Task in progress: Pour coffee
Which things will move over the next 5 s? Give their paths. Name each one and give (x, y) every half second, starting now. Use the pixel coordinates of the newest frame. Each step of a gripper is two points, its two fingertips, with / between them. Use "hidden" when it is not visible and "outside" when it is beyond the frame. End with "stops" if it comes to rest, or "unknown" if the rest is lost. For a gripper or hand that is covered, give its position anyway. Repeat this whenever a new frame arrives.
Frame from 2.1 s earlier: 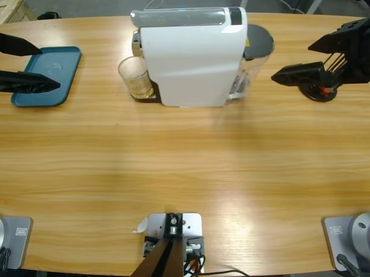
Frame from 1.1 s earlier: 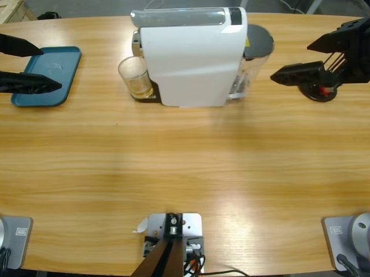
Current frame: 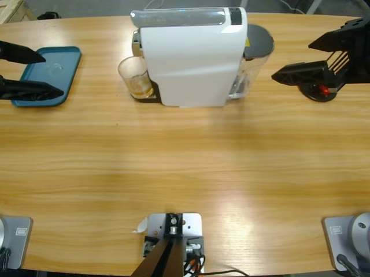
robot's left gripper: (24, 50)/(39, 84) (25, 51)/(40, 85) (25, 36)/(41, 70) (31, 34)/(48, 69) (34, 33)/(52, 68) (38, 35)/(57, 63) (50, 47)/(68, 70) (61, 51)/(79, 74) (100, 37)/(116, 64) (120, 46)/(133, 71) (127, 57)/(134, 72)
robot's right gripper: (282, 75)/(317, 46) (283, 75)/(319, 46) (283, 75)/(319, 46) (282, 76)/(318, 46) (282, 76)/(317, 47) (281, 77)/(316, 47) (278, 77)/(313, 48) (278, 78)/(313, 49) (275, 91)/(308, 62) (270, 99)/(302, 71) (267, 98)/(298, 70)

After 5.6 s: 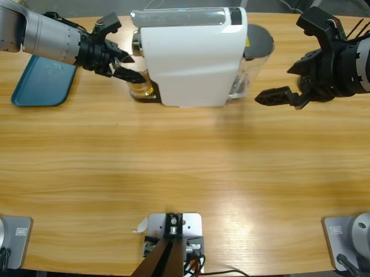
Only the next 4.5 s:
clear glass of coffee: (137, 76) (137, 75) (137, 74) (127, 75) (101, 74) (25, 58) (31, 60) (36, 61) (42, 63) (42, 63)
robot's left gripper: (131, 62)/(133, 64) (133, 62)/(133, 62) (133, 62)/(133, 62) (130, 66)/(130, 66) (92, 61)/(92, 61) (10, 48)/(10, 48) (27, 56)/(27, 56) (18, 54)/(46, 55) (2, 44)/(33, 44) outside/(13, 75)
robot's right gripper: (264, 98)/(294, 71) (264, 98)/(294, 72) (263, 97)/(293, 71) (263, 97)/(293, 72) (263, 97)/(294, 71) (263, 97)/(294, 71) (262, 94)/(292, 69) (264, 99)/(294, 73) (266, 101)/(297, 74) (312, 87)/(352, 56)

